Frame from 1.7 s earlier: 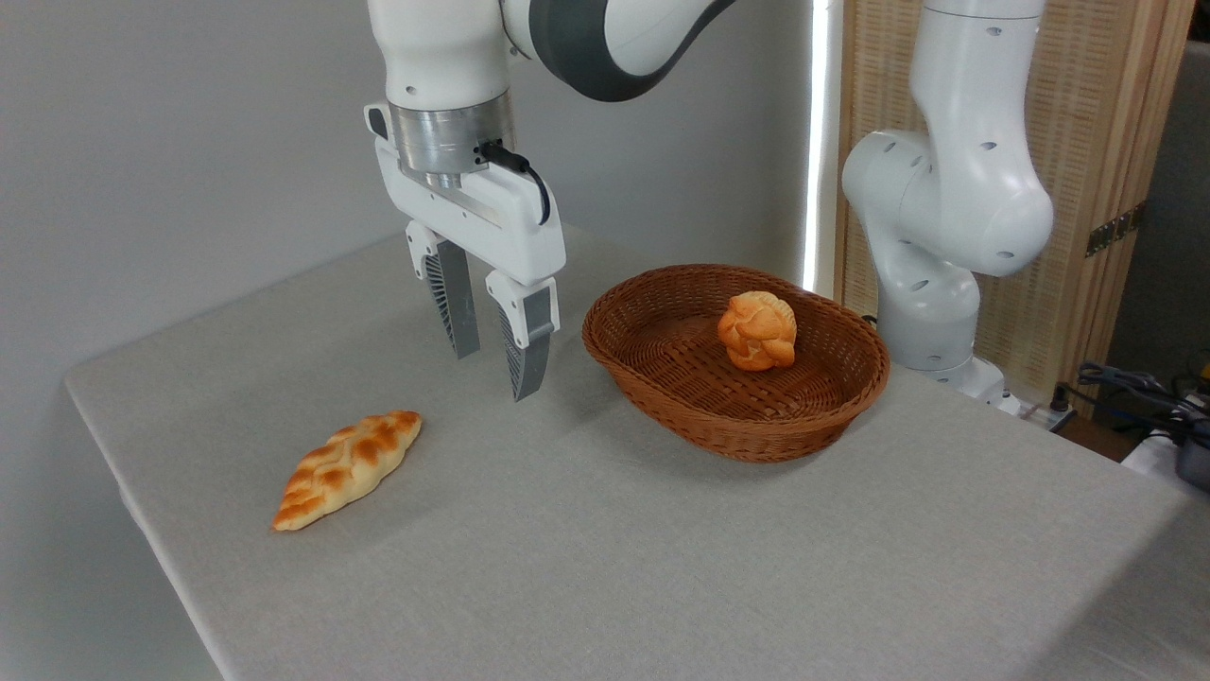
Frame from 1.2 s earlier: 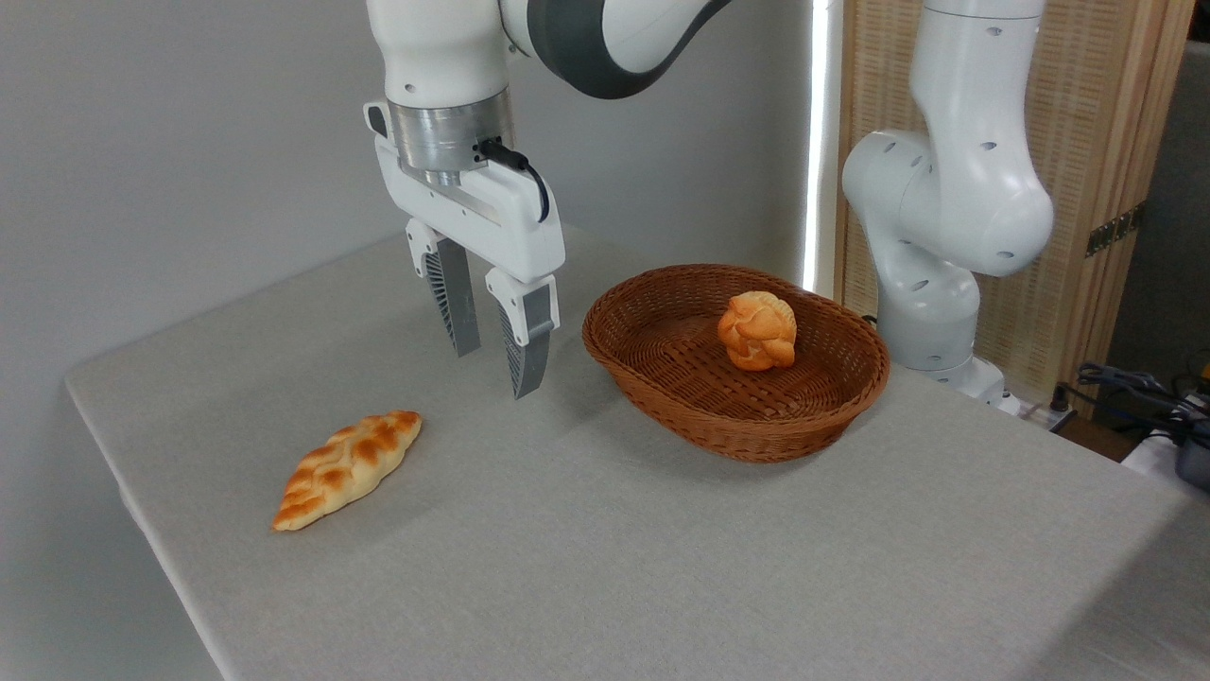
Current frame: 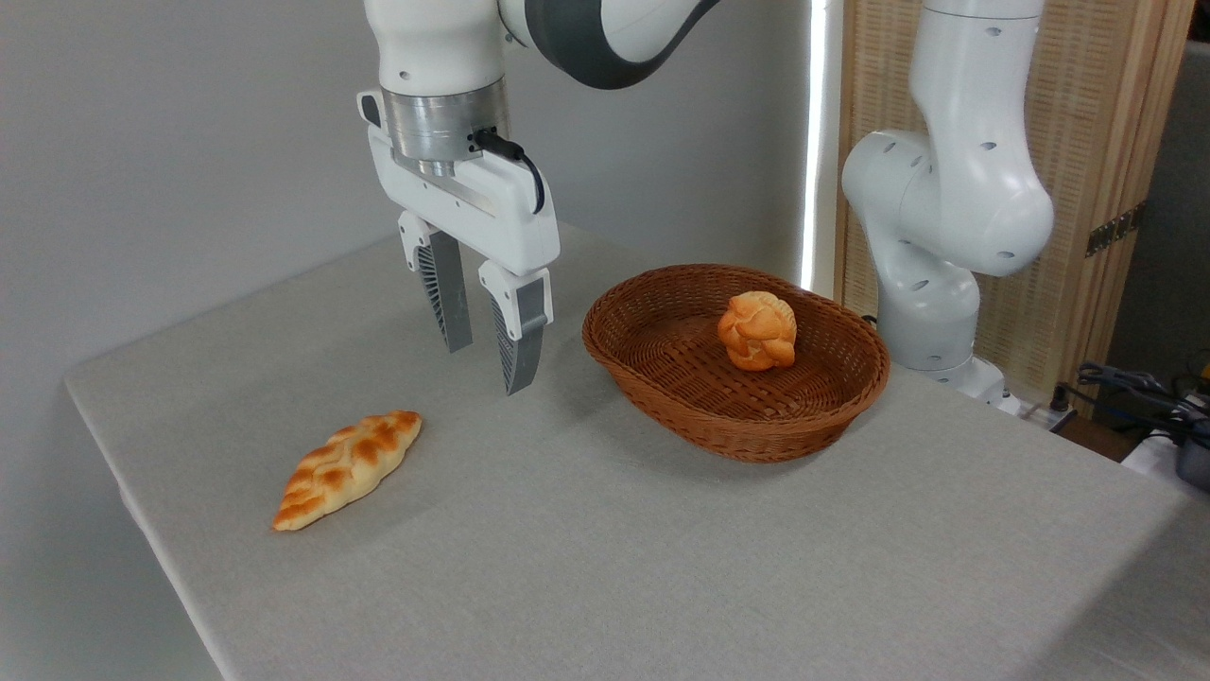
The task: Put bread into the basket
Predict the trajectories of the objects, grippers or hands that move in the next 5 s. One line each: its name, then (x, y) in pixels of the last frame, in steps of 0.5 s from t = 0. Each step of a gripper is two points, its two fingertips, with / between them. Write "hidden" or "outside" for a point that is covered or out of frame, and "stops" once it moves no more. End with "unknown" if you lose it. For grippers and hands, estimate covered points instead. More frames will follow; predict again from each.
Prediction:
robot gripper: (459, 348)/(510, 393) (459, 348)/(511, 393) (459, 348)/(512, 392) (461, 351)/(515, 394) (464, 355)/(519, 398) (462, 353)/(517, 397) (415, 367)/(469, 412) (353, 392)/(405, 438) (340, 415)/(388, 463) (330, 435)/(374, 484) (333, 445)/(372, 494)

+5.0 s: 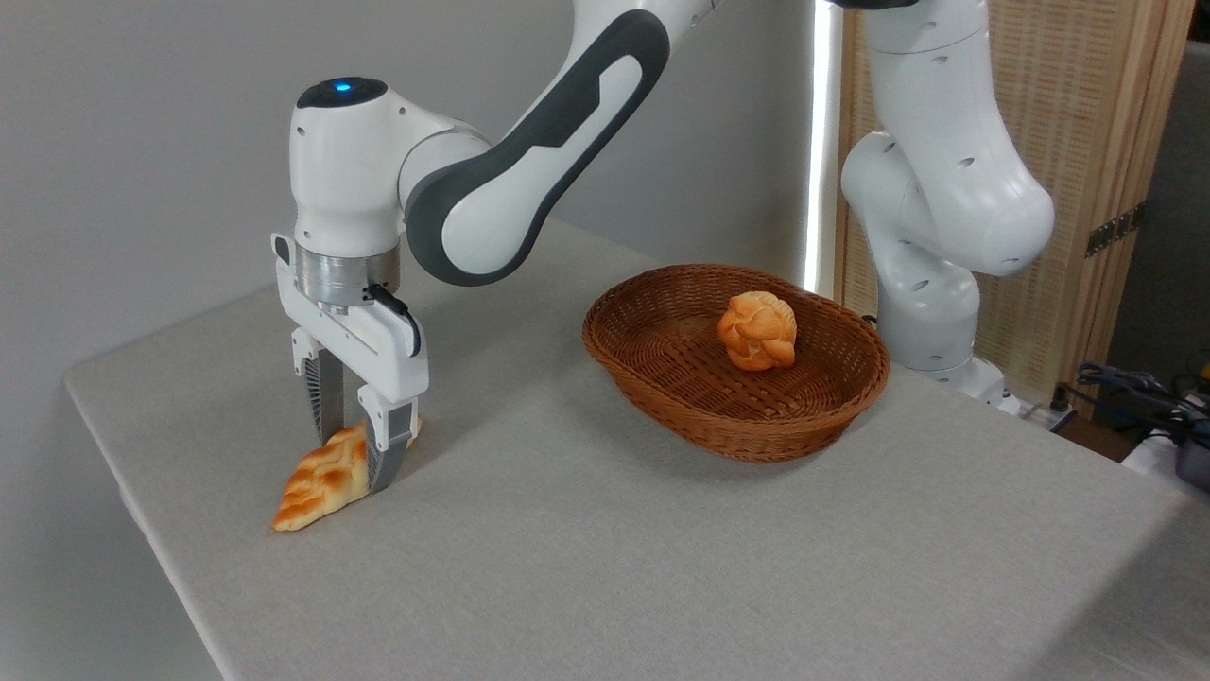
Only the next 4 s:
long braided bread: (348, 469) (347, 460) (377, 418) (479, 356) (626, 316) (643, 305) (665, 344) stops
robot gripper: (333, 445)/(372, 494) (340, 441)/(366, 474) (369, 396)/(395, 427) (465, 333)/(494, 362) (607, 297)/(639, 322) (630, 293)/(656, 312) (626, 291)/(671, 316) (554, 288)/(599, 322) (437, 314)/(495, 356)

